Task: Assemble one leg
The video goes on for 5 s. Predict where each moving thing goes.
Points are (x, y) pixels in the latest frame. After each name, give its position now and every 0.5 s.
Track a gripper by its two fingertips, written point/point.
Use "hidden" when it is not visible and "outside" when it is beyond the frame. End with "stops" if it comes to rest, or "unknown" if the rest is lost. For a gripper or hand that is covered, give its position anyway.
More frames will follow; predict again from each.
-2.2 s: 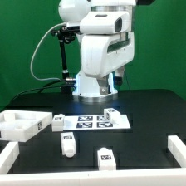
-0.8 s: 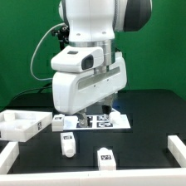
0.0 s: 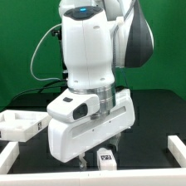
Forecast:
white table leg with tags: (106, 160) (106, 161) (120, 145) (143, 120) (148, 119) (151, 120) (148, 124) (147, 127) stops
gripper: (88, 164)/(111, 151) (91, 171)/(109, 160) (103, 157)/(114, 151) (132, 124)/(144, 121) (142, 118)/(152, 115) (145, 120)/(155, 118) (141, 126)/(151, 124) (132, 117)/(153, 113) (102, 103)/(124, 98) (101, 104)/(122, 98) (58, 105)/(77, 98)

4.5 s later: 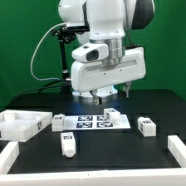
white square tabletop: (21, 125) (21, 125) (21, 125) (21, 125) (21, 125) (21, 125) (21, 125) (19, 122) (40, 117) (90, 124) (107, 135)
gripper: (101, 104)/(122, 98) (58, 105)/(77, 98) (57, 106)/(76, 98) (8, 113)/(21, 106) (6, 115)/(20, 108) outside/(3, 130) outside/(3, 133) outside (3, 114)/(5, 114) (58, 131)/(60, 131) (60, 136)/(63, 136)

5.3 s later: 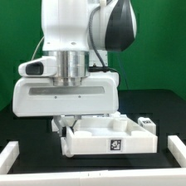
white square tabletop: (110, 135) (133, 151) (138, 151) (142, 153) (142, 154) stops
gripper: (66, 137)/(68, 136) (91, 153)/(93, 153) (95, 153)/(97, 153) (99, 155)/(102, 155) (100, 157)/(102, 157) (94, 152)/(116, 152) (124, 119)/(154, 118) (145, 110)/(173, 110) (140, 110)/(167, 111) (136, 121)/(162, 123) (139, 120)/(164, 124)

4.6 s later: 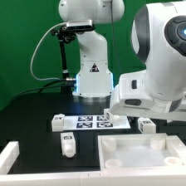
white table leg with tags: (147, 127) (147, 127) (147, 127) (147, 122) (146, 116) (149, 109) (158, 108) (167, 115) (182, 125) (175, 129) (173, 135)
gripper: (136, 121)/(163, 123) (139, 120)/(164, 124) (138, 123)/(162, 127) (141, 124)/(157, 127) (137, 111)/(149, 112) (142, 110)/(155, 111) (147, 100)/(162, 100) (156, 104)/(171, 103) (177, 113)/outside (164, 117)/(179, 115) (164, 122)/(180, 121)

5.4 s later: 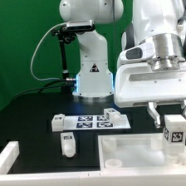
white table leg with tags: (175, 139) (178, 136) (177, 133) (169, 131) (177, 136) (178, 136) (175, 138) (177, 138) (180, 135) (184, 131) (179, 125)
gripper: (165, 126)/(181, 125) (169, 128)/(184, 127) (166, 117)/(182, 115) (157, 118)/(173, 117) (169, 124)/(184, 123) (171, 123)/outside (162, 124)/(178, 123) (168, 128)/(183, 127) (167, 127)/(182, 126) (179, 119)/outside (170, 112)/outside

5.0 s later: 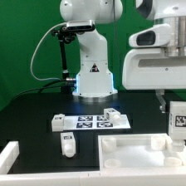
white table leg with tags: (179, 125) (175, 132) (173, 135) (174, 137) (175, 137) (175, 138) (176, 139) (169, 139) (162, 141) (161, 144) (160, 145)
white square tabletop: (142, 155) (142, 155) (142, 155) (142, 155) (142, 155) (142, 155) (142, 155) (136, 154) (131, 153) stops
gripper: (170, 112)/outside (166, 118)/(182, 119) (165, 122)/(180, 123) (165, 124)/(181, 125) (166, 123)/(182, 124) (166, 125)/(182, 125) (167, 125)/(183, 126) (163, 125)/(179, 126) (156, 128)/(171, 129) (156, 130)/(171, 131) (147, 129)/(180, 132)

